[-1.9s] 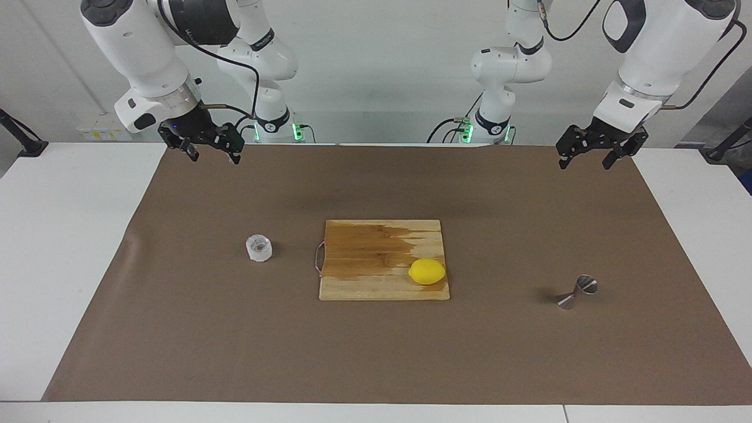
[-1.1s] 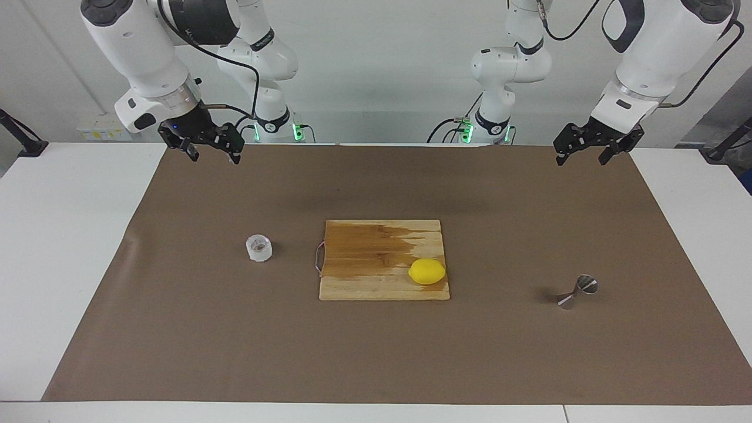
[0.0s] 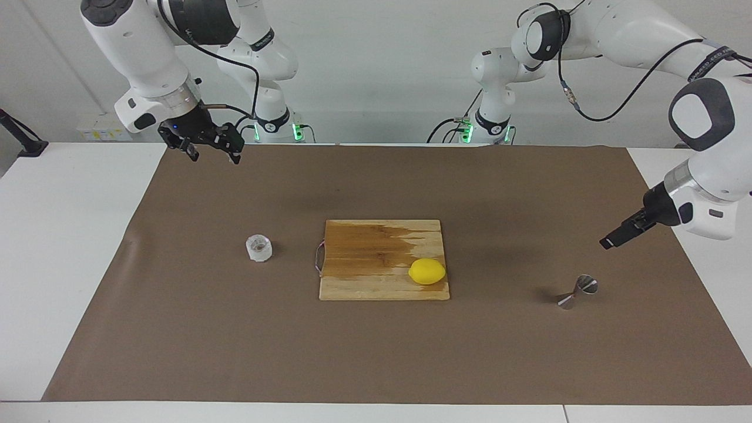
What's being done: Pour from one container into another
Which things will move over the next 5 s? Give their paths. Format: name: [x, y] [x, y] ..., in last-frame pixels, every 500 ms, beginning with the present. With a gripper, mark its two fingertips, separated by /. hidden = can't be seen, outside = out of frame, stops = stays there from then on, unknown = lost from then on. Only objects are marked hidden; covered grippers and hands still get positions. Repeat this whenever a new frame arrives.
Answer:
metal jigger: [578, 291] [578, 291] [578, 291] [578, 291] [578, 291] [578, 291] [578, 291] [578, 291] [579, 288] [580, 275] [557, 262]
robot's left gripper: [606, 243]/[631, 225] [618, 280]/[618, 250] [638, 309]/[618, 274] [635, 317]/[609, 282] [621, 314]/[598, 280] [596, 312]/[577, 280] [589, 310]/[571, 278] [582, 308]/[565, 278] [573, 297]/[568, 289] [575, 286]/[573, 283] [545, 269]/[543, 265]

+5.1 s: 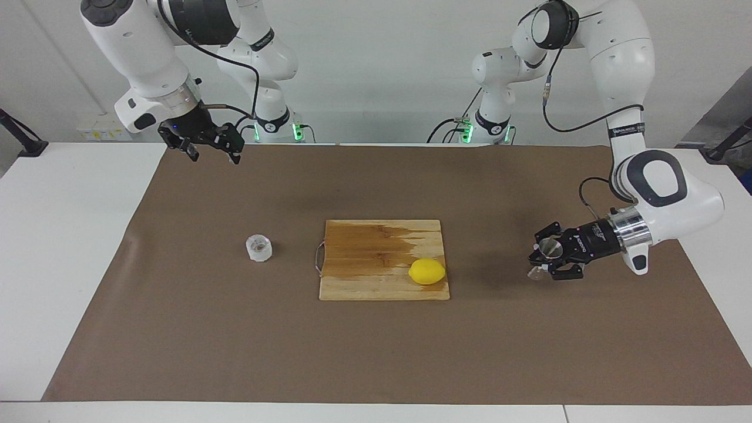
metal jigger: [545, 258] [485, 250] [424, 243] [394, 230] [384, 224] [387, 227] [387, 231] stops
robot's left gripper: [530, 265]/[529, 261] [468, 255]/[467, 252] [411, 250]/[410, 247] [379, 239]/[378, 236] [369, 231]/[368, 228] [375, 236]/[373, 233] [376, 241]/[374, 239] [377, 245]/[375, 242] [388, 253]/[372, 231] [396, 254]/[377, 230] [390, 245]/[372, 222]

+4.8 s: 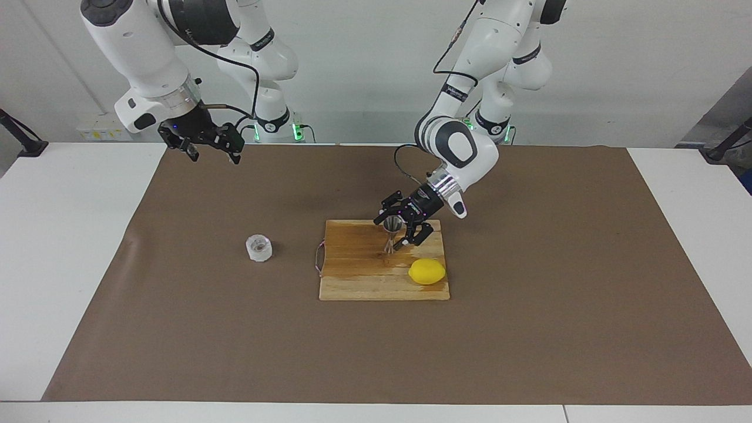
small clear cup: [259, 248] [259, 248] [259, 248] [259, 248] [259, 248] [259, 248] [259, 248] [261, 246] [262, 245] [263, 243] [288, 243]
robot's left gripper: [394, 249]/[376, 226] [388, 239]/[371, 216] [391, 232]/[377, 212] [410, 237]/[398, 221] [414, 235]/[413, 226] [455, 234]/[467, 227] [497, 229]/[525, 222] [566, 191]/[600, 186] [579, 165]/[618, 162] stops
robot's right gripper: [198, 158]/[237, 160] [197, 158]/[236, 160] [194, 154]/[233, 154] [189, 172]/[226, 153] [188, 207]/[212, 179] [199, 234]/[215, 206] [236, 259]/[249, 230] [254, 254]/[262, 226] [267, 258]/[274, 231] [273, 254]/[276, 239] [288, 261]/[294, 246]

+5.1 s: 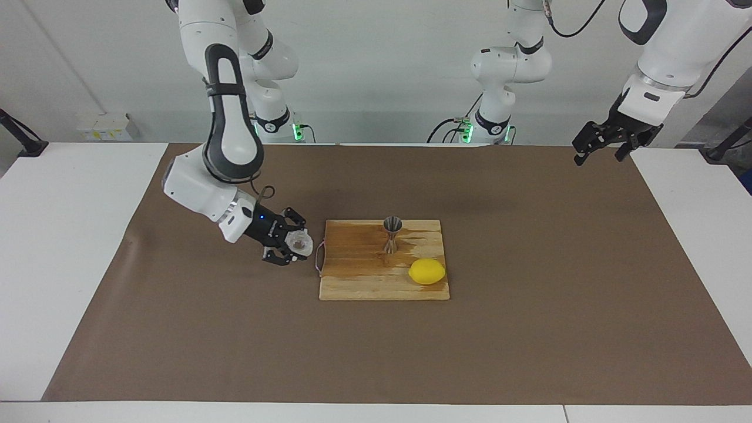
small clear cup: [298, 243] [348, 234] [368, 221] [372, 217] [371, 213] [369, 213] [373, 212] [377, 211] [372, 213] [335, 226] [290, 235]
robot's right gripper: [306, 259]/[312, 244] [351, 252]/[357, 236] [368, 240]/[372, 225] [373, 235]/[376, 222] [368, 231]/[370, 219] [366, 231]/[368, 219] [373, 228]/[374, 216] [374, 231]/[376, 219] [375, 232]/[379, 219] [340, 246]/[346, 232] [291, 253]/[298, 240]

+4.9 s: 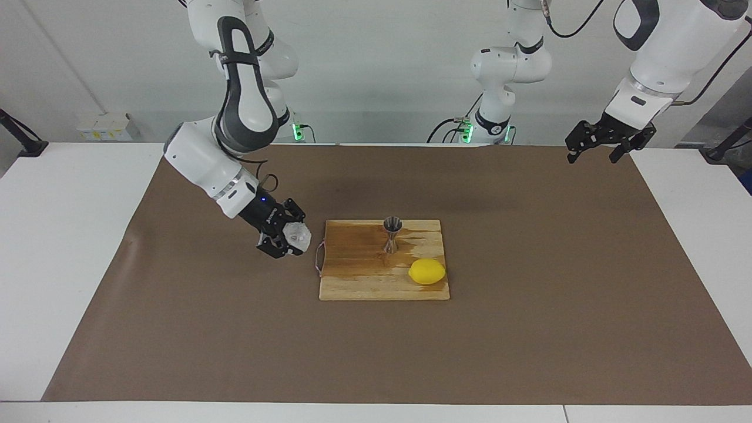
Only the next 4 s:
small clear cup: [296, 236] [274, 232] [270, 233] stops
robot's right gripper: [303, 255]/[310, 241] [280, 249]/[285, 235] [278, 247]/[283, 234] [275, 251]/[281, 233] [262, 241]/[271, 214] [259, 239]/[272, 211] [240, 231]/[263, 206] [243, 208]/[276, 196] [214, 174]/[252, 175]

